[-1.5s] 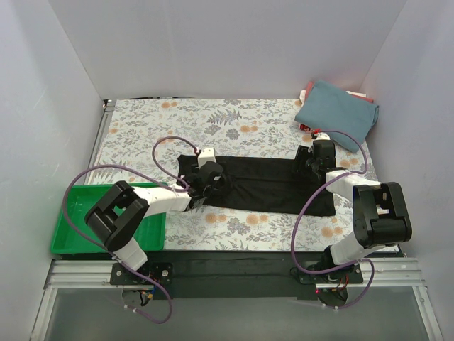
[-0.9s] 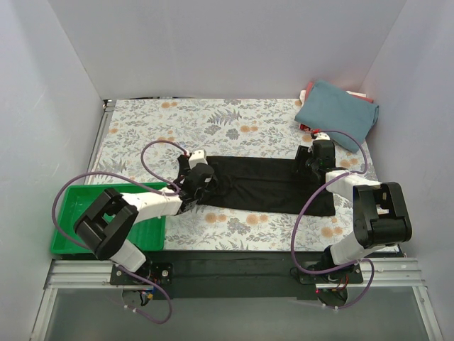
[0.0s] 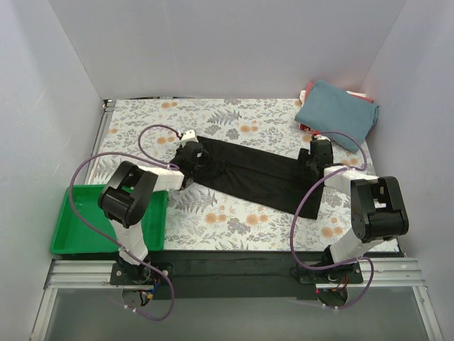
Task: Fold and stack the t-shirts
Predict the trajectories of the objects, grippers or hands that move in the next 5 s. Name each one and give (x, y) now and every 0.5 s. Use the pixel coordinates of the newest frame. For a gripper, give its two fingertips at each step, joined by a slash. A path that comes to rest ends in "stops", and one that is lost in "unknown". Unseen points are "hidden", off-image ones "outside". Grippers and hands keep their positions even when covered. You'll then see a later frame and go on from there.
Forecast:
black t-shirt: (255, 176) (251, 175) (247, 173) (244, 172) (245, 172) (248, 173) (248, 174) (248, 174) (246, 173) (243, 173) (242, 172)
robot's left gripper: (195, 162)/(211, 158) (193, 148)/(209, 145) (191, 140)/(208, 136) (189, 149)/(204, 143) (201, 136)/(215, 133) (207, 134)/(221, 134) (207, 135)/(220, 130) (210, 143)/(223, 137) (212, 136)/(226, 134) (218, 133)/(231, 135) (224, 133)/(235, 136)
robot's right gripper: (294, 171)/(306, 174) (285, 183)/(296, 185) (287, 183)/(300, 183) (281, 190)/(294, 191) (275, 201)/(287, 202) (272, 206)/(283, 206) (275, 202)/(287, 202) (275, 214)/(286, 214) (270, 216)/(281, 216) (255, 222)/(266, 221) (241, 222)/(251, 221)

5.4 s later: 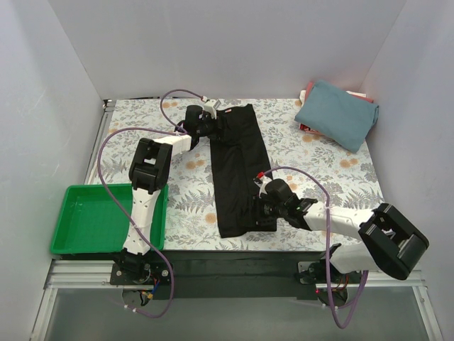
robot's left gripper: (224, 132)/(235, 135) (223, 130)/(236, 133) (212, 117)/(228, 119) (207, 166)/(225, 167) (205, 187)/(222, 187) (205, 223)/(220, 223) (213, 235)/(227, 234) (212, 231)/(224, 230) (211, 232)/(222, 231) (216, 232)/(225, 231) (221, 233)/(223, 233)
robot's right gripper: (239, 223)/(249, 221) (253, 213)/(266, 211) (266, 221)/(280, 220) (272, 225)/(280, 224) (275, 227)/(281, 227) stops

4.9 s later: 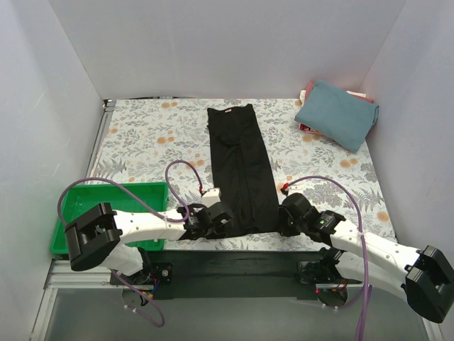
black t-shirt: (242, 173) (242, 173) (242, 171) (240, 163) (238, 155) (238, 150) (238, 146) stops
robot's left gripper: (220, 233)/(224, 232) (220, 232)/(221, 231) (223, 219)/(225, 219) (221, 198)/(222, 198) (216, 174)/(217, 173) (216, 151)/(217, 151) (214, 143)/(215, 143) (210, 146)/(211, 145) (195, 143)/(210, 136) (197, 163)/(212, 157) (198, 171)/(213, 166)
robot's right gripper: (277, 229)/(280, 228) (278, 228)/(278, 228) (277, 219)/(277, 219) (270, 198)/(270, 198) (267, 170)/(267, 170) (264, 152)/(264, 152) (261, 141)/(261, 141) (262, 139)/(262, 139) (253, 134)/(268, 133) (259, 156)/(272, 155) (261, 171)/(274, 171)

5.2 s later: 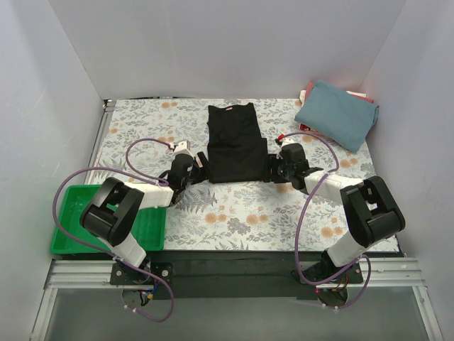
black t-shirt: (237, 145) (237, 145) (237, 145) (237, 145) (237, 145) (236, 147) (237, 153) (237, 158) (238, 162) (239, 160) (241, 158)
robot's left gripper: (197, 172)/(213, 168) (197, 172)/(213, 168) (201, 176)/(215, 173) (206, 179)/(216, 177) (213, 179)/(216, 179) (213, 182)/(215, 182) (217, 173)/(218, 173) (222, 172)/(224, 172) (225, 175)/(227, 175) (225, 173)/(226, 173) (217, 166)/(218, 165)
robot's right gripper: (261, 175)/(273, 175) (264, 178)/(274, 178) (268, 178)/(269, 178) (268, 177)/(268, 177) (268, 177)/(268, 177) (269, 177)/(269, 177) (273, 165)/(273, 165) (279, 162)/(279, 162) (280, 149)/(280, 149) (273, 139)/(273, 139) (265, 127)/(265, 127)

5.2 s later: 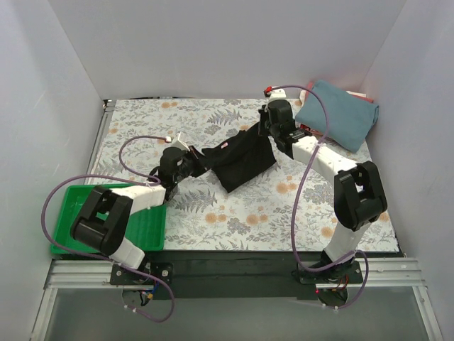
black t-shirt: (241, 158) (239, 155) (236, 154) (236, 153) (236, 153) (236, 153) (236, 153) (237, 153) (236, 153) (238, 152) (256, 134)
robot's left gripper: (215, 161)/(216, 161) (208, 149)/(209, 148) (197, 153)/(205, 144) (190, 150)/(204, 140) (203, 163)/(215, 157) (207, 163)/(213, 161) (209, 163)/(210, 163) (210, 162)/(212, 162) (212, 162)/(213, 161) (206, 164)/(221, 159) (194, 170)/(210, 164)
robot's right gripper: (261, 123)/(261, 123) (257, 115)/(257, 115) (246, 114)/(254, 113) (253, 114)/(268, 112) (256, 127)/(268, 122) (256, 137)/(267, 135) (255, 142)/(265, 142) (249, 143)/(258, 142) (242, 149)/(244, 149) (248, 148)/(248, 148) (267, 121)/(267, 121)

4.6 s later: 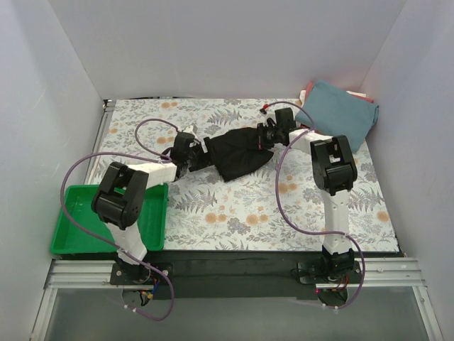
black t-shirt: (238, 152) (261, 130) (278, 117) (294, 101) (311, 93) (321, 98) (327, 106) (333, 114) stops
robot's left gripper: (205, 164)/(221, 159) (193, 171)/(209, 164) (192, 174)/(208, 167) (192, 175)/(208, 168) (192, 175)/(207, 168) (192, 175)/(208, 168) (191, 178)/(207, 171) (190, 178)/(206, 171) (182, 159)/(199, 153) (168, 152)/(188, 145) (158, 157)/(178, 149)
robot's right gripper: (249, 148)/(249, 148) (269, 118)/(269, 118) (285, 104)/(285, 104) (300, 88)/(300, 88) (320, 78)/(320, 78) (334, 84)/(334, 84) (341, 92)/(342, 93) (343, 91)/(367, 95) (314, 109)/(340, 112) (273, 164)/(295, 163) (274, 163)/(296, 161)

